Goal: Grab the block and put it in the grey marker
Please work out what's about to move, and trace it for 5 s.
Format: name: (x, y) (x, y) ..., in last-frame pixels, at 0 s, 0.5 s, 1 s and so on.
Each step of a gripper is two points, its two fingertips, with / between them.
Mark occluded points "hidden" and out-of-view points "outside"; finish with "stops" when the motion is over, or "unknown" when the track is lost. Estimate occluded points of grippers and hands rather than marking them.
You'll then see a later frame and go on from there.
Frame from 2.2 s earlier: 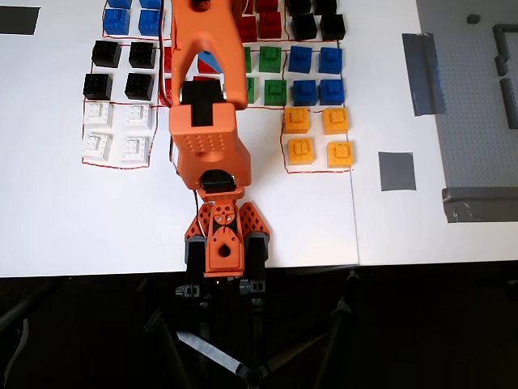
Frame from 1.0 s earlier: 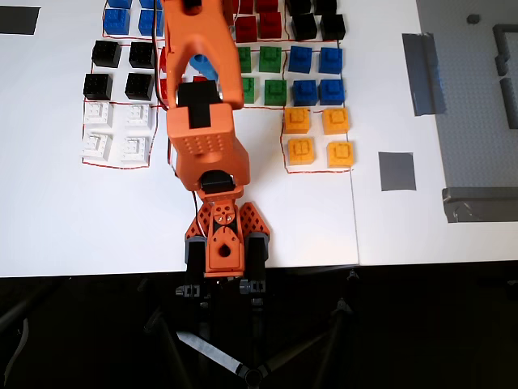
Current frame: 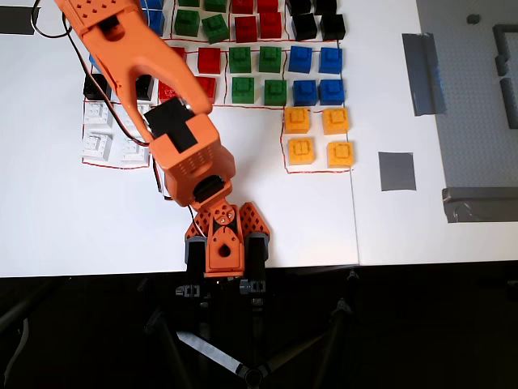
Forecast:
robot gripper: (107, 69)/(134, 51) (105, 73)/(131, 55) (106, 80)/(132, 61) (115, 89)/(141, 70) (116, 90)/(142, 71) (120, 92)/(146, 74) (126, 96)/(151, 78) (130, 95)/(149, 80) (110, 73)/(129, 58) (141, 47)/(162, 37) (252, 49)/(273, 53)

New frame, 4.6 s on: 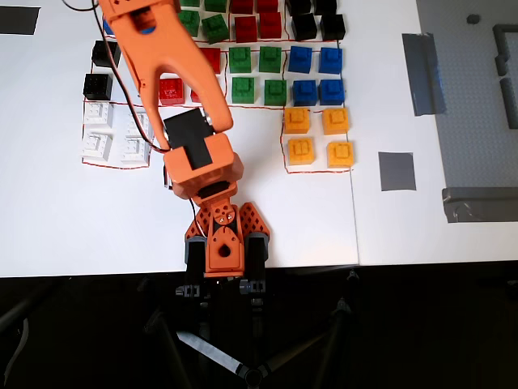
robot gripper: (151, 43)/(172, 34) (277, 50)/(299, 58) (322, 89)/(338, 103) (367, 128)/(377, 147) (394, 154)/(400, 177) (393, 163)/(399, 185) (394, 161)/(399, 184) (395, 157)/(401, 180) (396, 152)/(402, 177) (405, 139)/(414, 170) (365, 100)/(381, 124)

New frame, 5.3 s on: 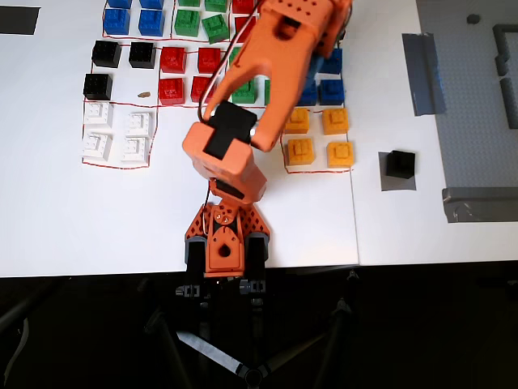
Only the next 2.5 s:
robot gripper: (292, 51)/(320, 65) (224, 45)/(255, 46) (216, 46)/(246, 46) (207, 47)/(238, 47) (199, 49)/(229, 47) (199, 47)/(229, 46)

